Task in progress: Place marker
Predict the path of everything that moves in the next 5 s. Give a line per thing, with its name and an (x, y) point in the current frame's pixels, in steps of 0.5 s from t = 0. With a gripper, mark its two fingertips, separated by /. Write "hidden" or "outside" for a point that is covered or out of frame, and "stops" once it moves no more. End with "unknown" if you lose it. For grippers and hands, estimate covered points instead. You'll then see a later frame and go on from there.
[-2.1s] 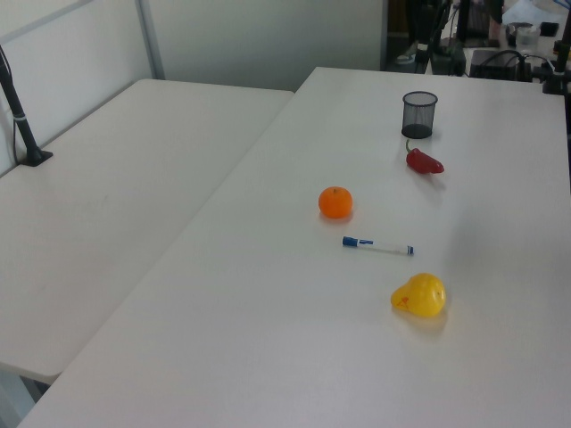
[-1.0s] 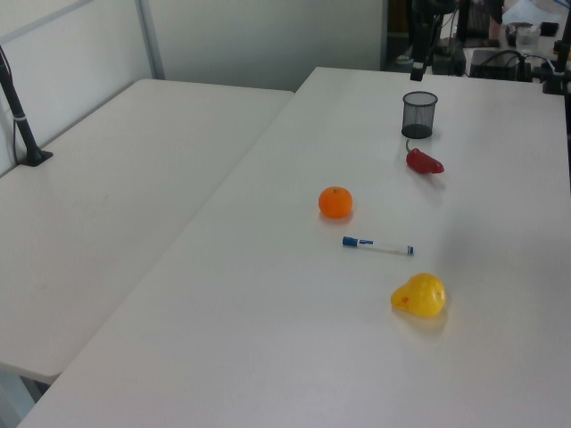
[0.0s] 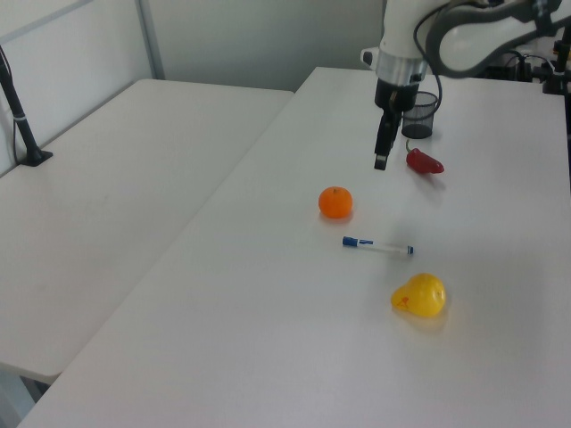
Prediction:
white marker with blue cap: (377, 246) (377, 246) (378, 244) (379, 242) (379, 242) (377, 237) (374, 200) (392, 136) (421, 73) (423, 32) (416, 20)
gripper: (386, 148)/(379, 168) (383, 194)/(375, 220) (384, 216)/(377, 243) (384, 233)/(381, 246) (383, 237)/(381, 247) (381, 238)/(380, 243) (378, 199)/(376, 203) (394, 142)/(392, 146) (425, 73)/(424, 75) (427, 35)/(425, 37) (418, 22)/(415, 24)

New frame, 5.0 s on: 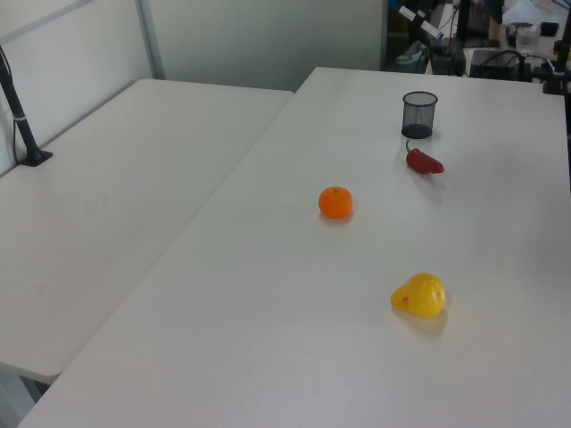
white marker with blue cap: (416, 20) (413, 24) (414, 42) (416, 67) (412, 75) (409, 82) (412, 100) (415, 109) stops
gripper: (418, 22)/(415, 24) (415, 26)/(411, 28) (415, 43)/(411, 45) (419, 69)/(415, 72) (415, 77)/(411, 80) (411, 86)/(407, 89) (412, 86)/(405, 92) (417, 80)/(403, 91) (441, 57)/(423, 69) (464, 13)/(447, 20) (453, 23)/(431, 28)

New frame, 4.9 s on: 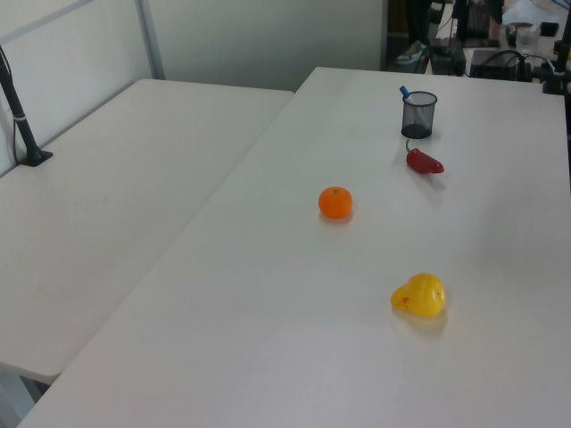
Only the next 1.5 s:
gripper: (454, 19)/(433, 24) (450, 43)/(430, 51) (432, 54)/(422, 68) (435, 50)/(423, 64)

